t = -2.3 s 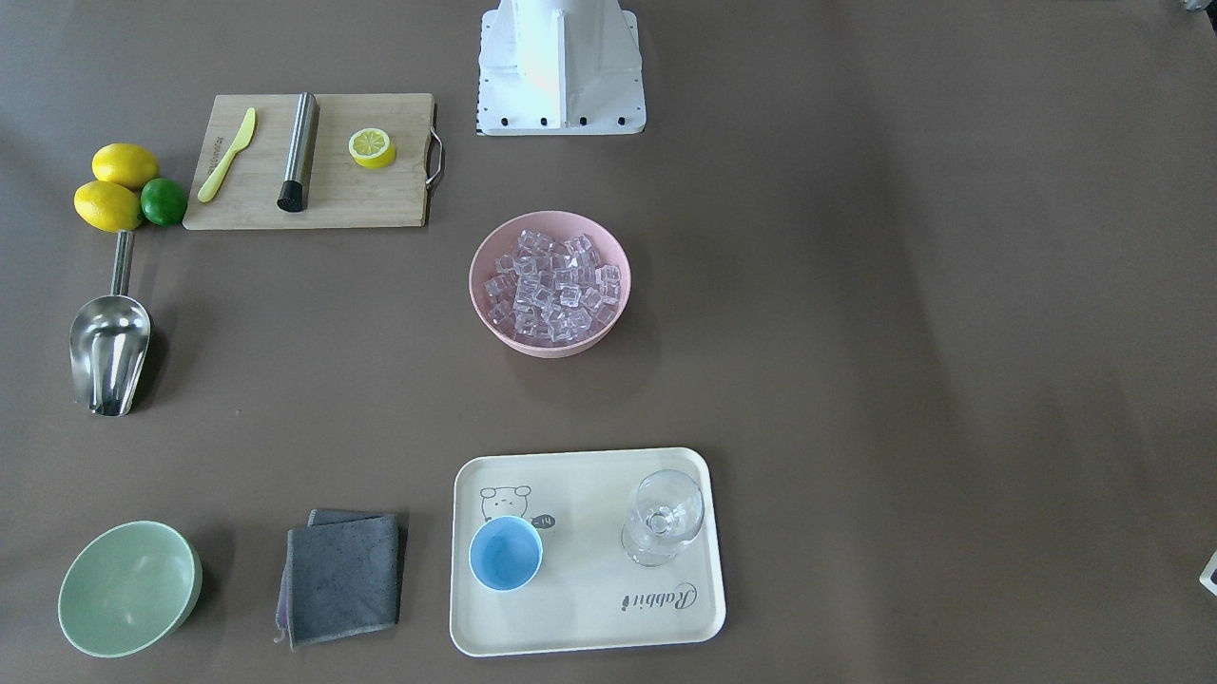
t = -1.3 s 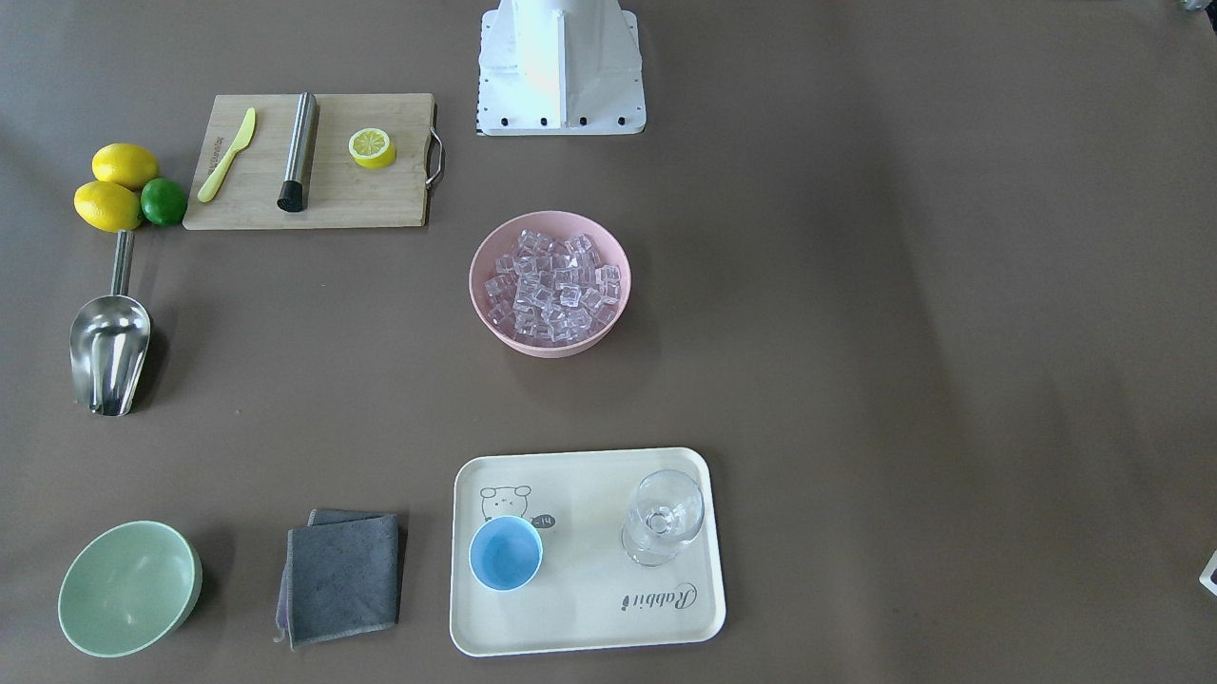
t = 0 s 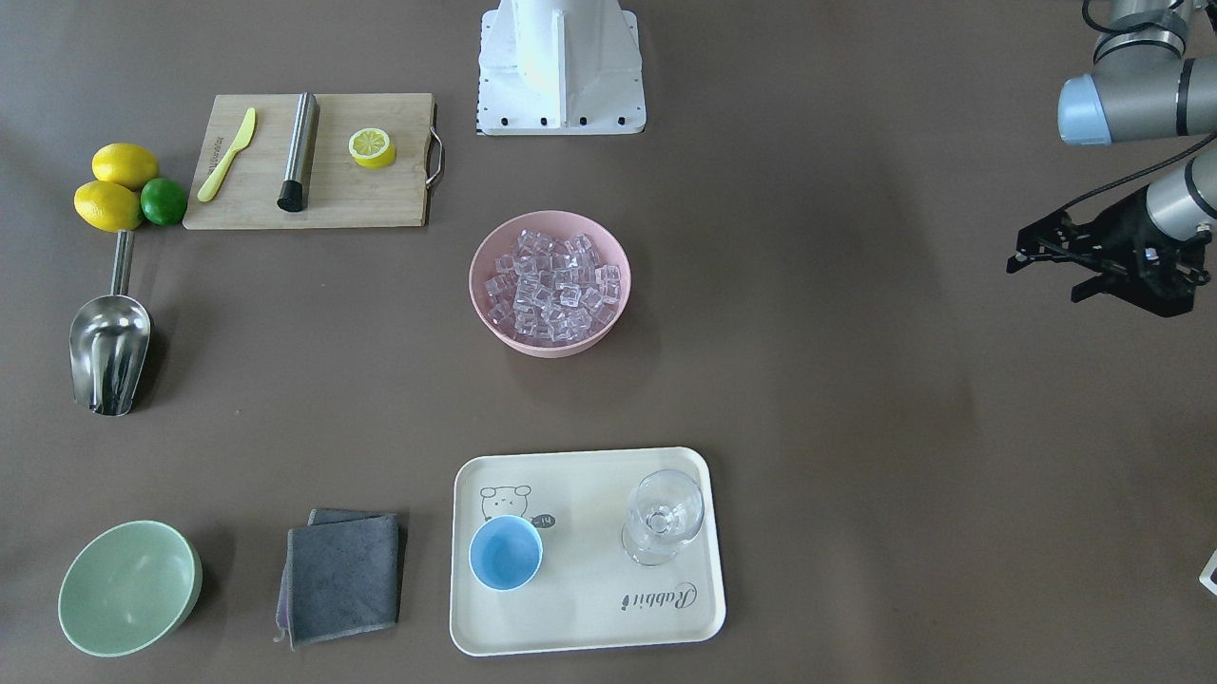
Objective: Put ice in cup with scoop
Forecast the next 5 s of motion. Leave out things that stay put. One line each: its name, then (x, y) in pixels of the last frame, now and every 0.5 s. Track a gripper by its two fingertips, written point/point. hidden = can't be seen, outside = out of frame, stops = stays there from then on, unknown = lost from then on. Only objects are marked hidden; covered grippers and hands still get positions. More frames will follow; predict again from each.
metal scoop: (112, 334) (112, 334) (112, 334) (112, 334) (112, 334) (112, 334) (110, 329) (107, 321) (106, 310) (105, 299) (125, 283)
robot's left gripper: (1068, 295)/(1009, 269) (903, 274)/(861, 226) (831, 259)/(800, 203) (782, 244)/(757, 186) (722, 270)/(703, 213) (683, 305)/(684, 252) (672, 330)/(674, 278) (655, 343)/(654, 288) (631, 335)/(631, 279) (647, 322)/(649, 268) (659, 321)/(661, 268)
robot's right gripper: outside (53, 279)/outside (108, 282)/(37, 285) (139, 274)/(71, 279) (162, 266)/(95, 271) (163, 266)/(110, 269) (152, 264)/(137, 265) (154, 249)/(138, 249) (124, 245)/(106, 249) (80, 239)/(62, 248) (90, 249)/(74, 261)

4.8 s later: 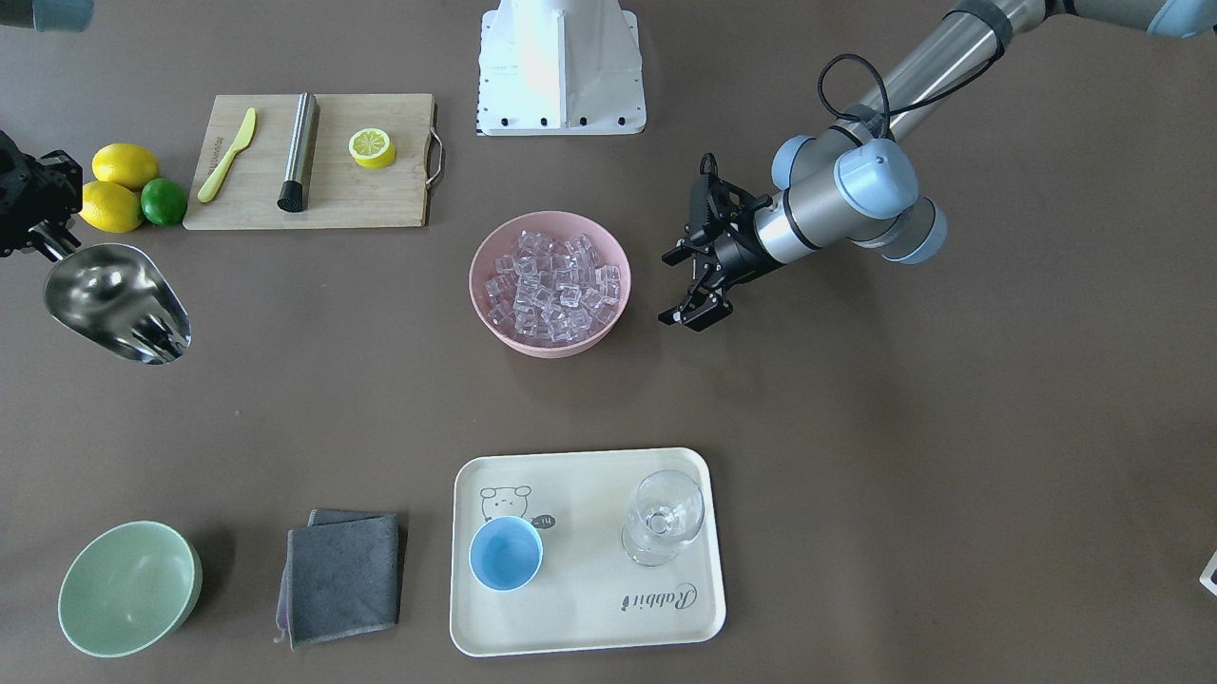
metal scoop: (105, 291) (164, 268) (222, 249) (264, 247) (307, 245) (347, 245) (372, 257) (398, 268) (420, 276) (428, 270) (439, 269)
robot's left gripper: (658, 318)/(661, 265) (660, 335)/(658, 281) (632, 328)/(628, 274) (628, 315)/(624, 262) (636, 311)/(630, 258) (638, 320)/(629, 265) (627, 327)/(617, 271) (618, 320)/(609, 264) stops
robot's right gripper: (76, 245)/(59, 256) (125, 237)/(110, 250) (149, 213)/(137, 227) (196, 196)/(189, 210) (217, 218)/(213, 234) (249, 229)/(247, 247) (287, 240)/(286, 258) (309, 249)/(308, 267) (322, 248)/(321, 266) (329, 237)/(327, 255) (346, 239)/(344, 256)

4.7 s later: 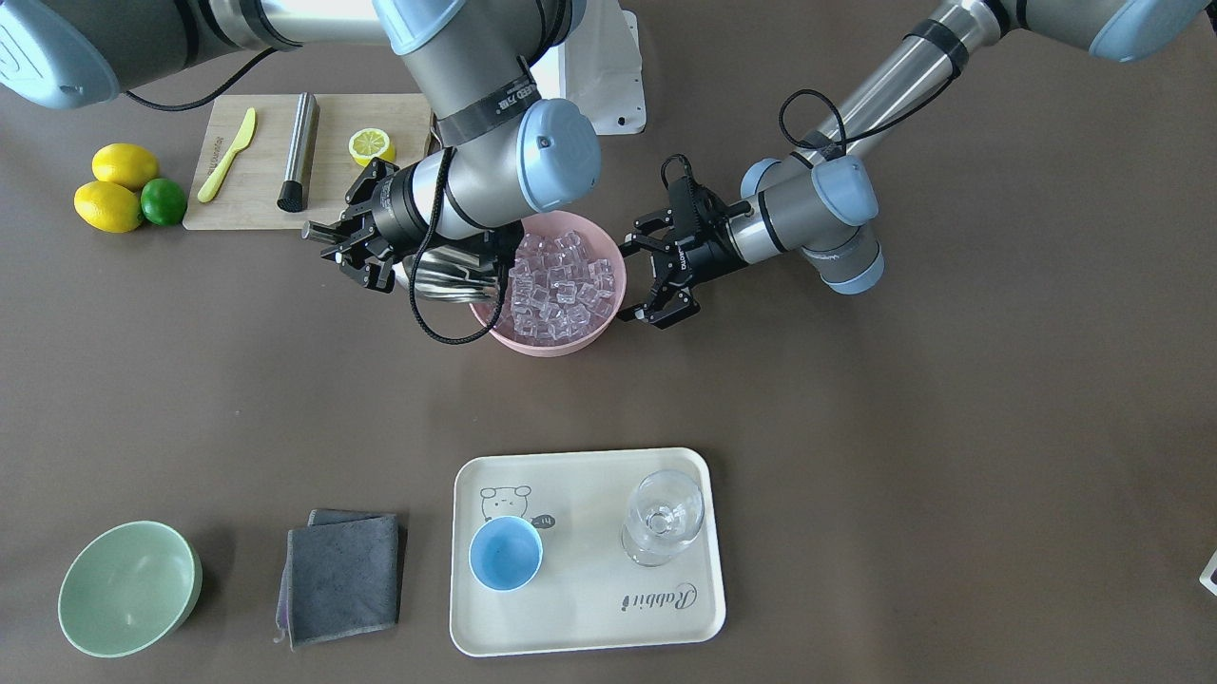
metal scoop: (432, 268) (444, 270) (457, 273) (464, 275) (466, 279) (469, 282) stops
pink bowl of ice: (546, 283) (542, 283) (538, 283) (535, 283) (533, 284) (531, 285) (525, 287) (518, 289) stops
robot's left gripper: (614, 314)/(606, 258) (612, 313)/(605, 257) (605, 310)/(598, 254) (602, 310)/(595, 254) (599, 310)/(592, 253) (599, 311)/(592, 254) (594, 310)/(587, 254) stops
robot's right gripper: (333, 237)/(331, 255) (354, 239)/(352, 256) (369, 239)/(367, 255) (376, 248)/(375, 264) (385, 257)/(383, 272) (382, 260)/(379, 275) (385, 262)/(381, 276) (391, 265)/(387, 279) stops

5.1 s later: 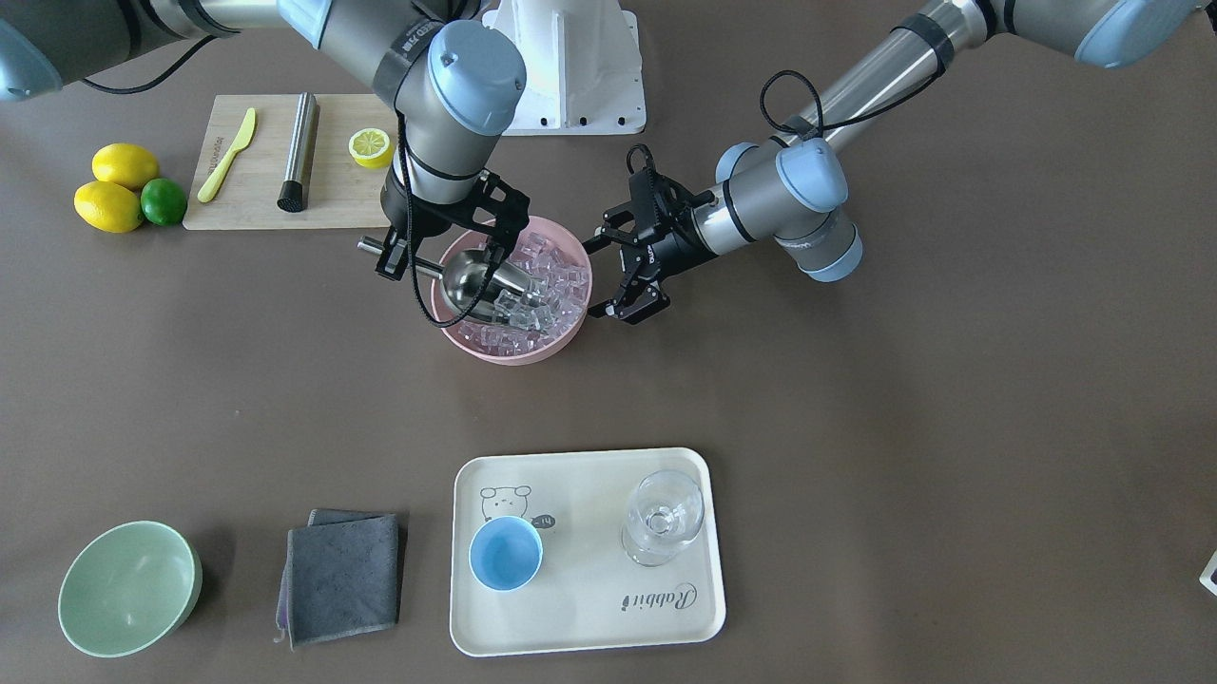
metal scoop: (475, 285) (479, 276) (482, 267) (484, 260) (470, 302) (456, 344) (439, 382) (417, 413) (410, 439) (420, 458) (431, 477)
portion of clear ice cubes: (519, 302) (524, 294) (528, 285) (531, 279) (502, 317) (473, 354) (445, 388) (420, 415) (407, 429) hidden hidden
robot's left gripper: (584, 310)/(577, 252) (584, 310)/(576, 252) (584, 309)/(576, 252) (599, 310)/(590, 253) (629, 305)/(617, 248) (711, 290)/(684, 231) (874, 334)/(819, 281) (1039, 333)/(965, 301) (1178, 288)/(1103, 276) outside/(1190, 246) outside/(1199, 243)
robot's right gripper: (395, 265)/(389, 277) (392, 262)/(385, 274) (397, 250)/(389, 262) (408, 253)/(398, 265) (400, 293)/(387, 304) (413, 327)/(398, 338) (367, 326)/(350, 335) (363, 313)/(345, 322) (374, 333)/(355, 342) (385, 354)/(367, 364) (387, 371)/(368, 381)

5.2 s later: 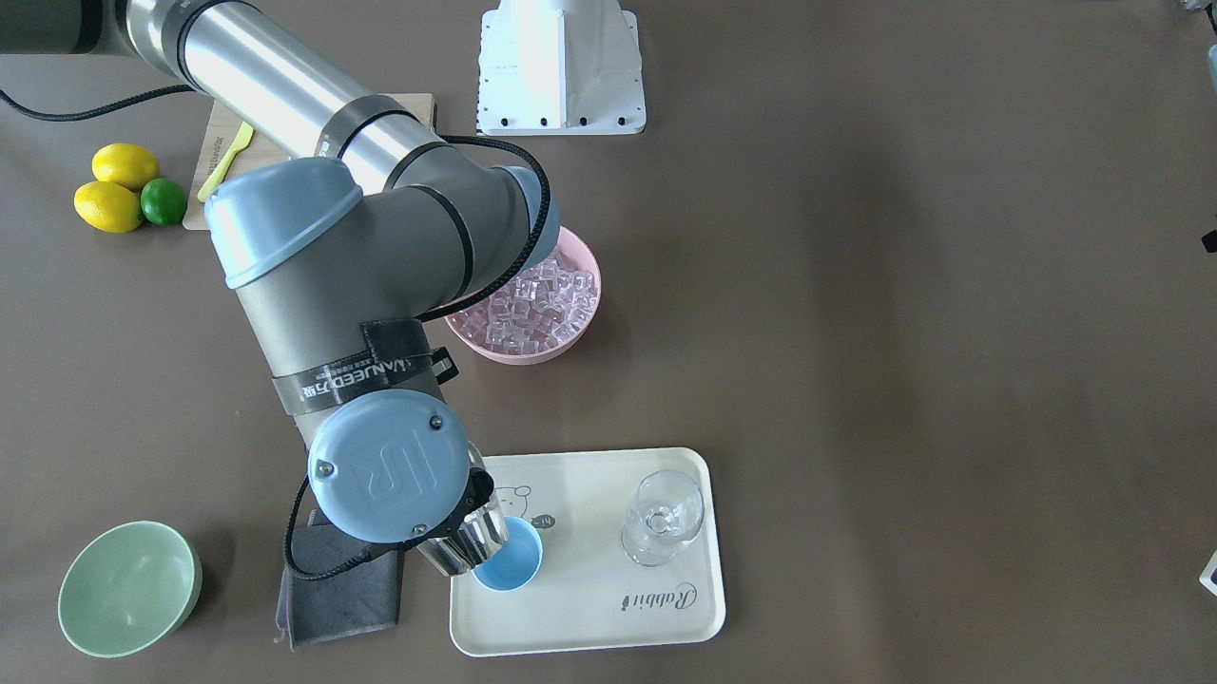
metal scoop: (435, 486) (437, 490) (438, 494) (439, 498) (436, 496) (415, 495) (308, 500) (200, 505) (149, 477) (159, 416) (169, 354)
small blue cup: (506, 553) (506, 553) (506, 553) (506, 554) (503, 567) (500, 578) stops
robot's right gripper: (389, 377)/(370, 388) (396, 379)/(377, 390) (385, 379)/(366, 389) (386, 367)/(368, 378) (395, 361)/(376, 372) (394, 362)/(375, 374) (301, 396)/(278, 407) (180, 381)/(153, 387) (144, 307)/(120, 308) (164, 252)/(144, 252) (216, 253)/(197, 252)

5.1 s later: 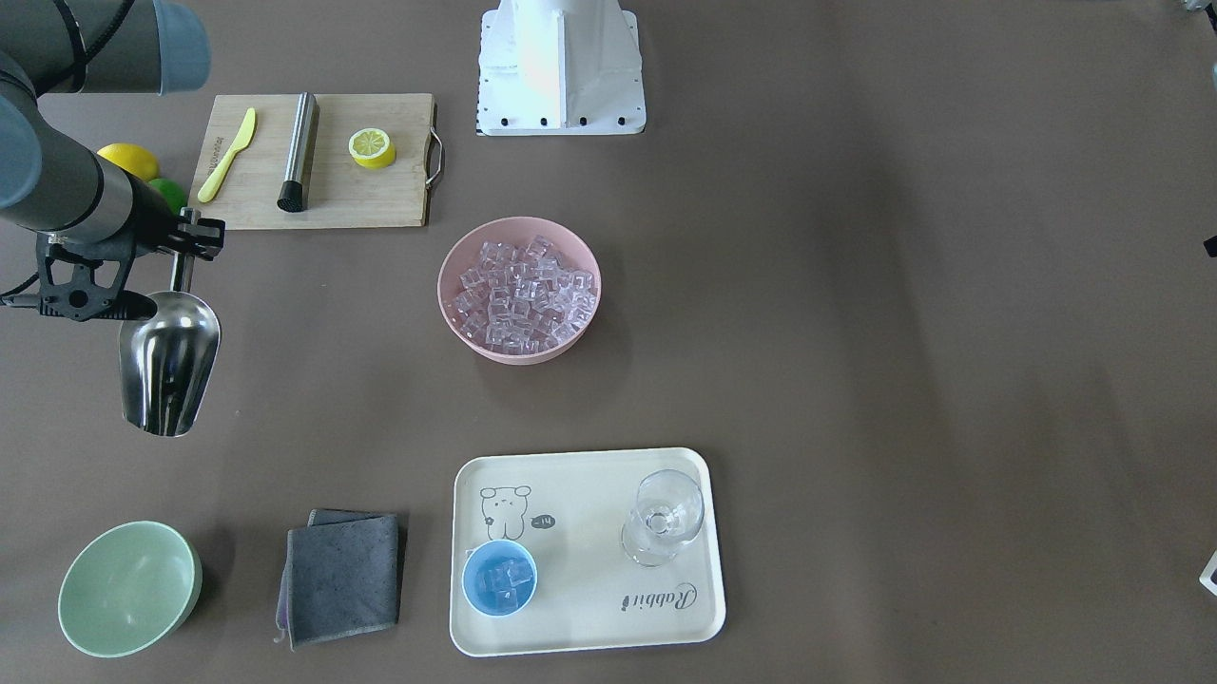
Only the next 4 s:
metal scoop: (171, 342) (182, 343) (194, 343) stops
robot's right gripper: (218, 254)/(200, 253) (221, 249)/(204, 248) (229, 263)/(212, 262) (238, 269)/(207, 268) (226, 274)/(151, 268) (17, 285)/outside outside outside outside

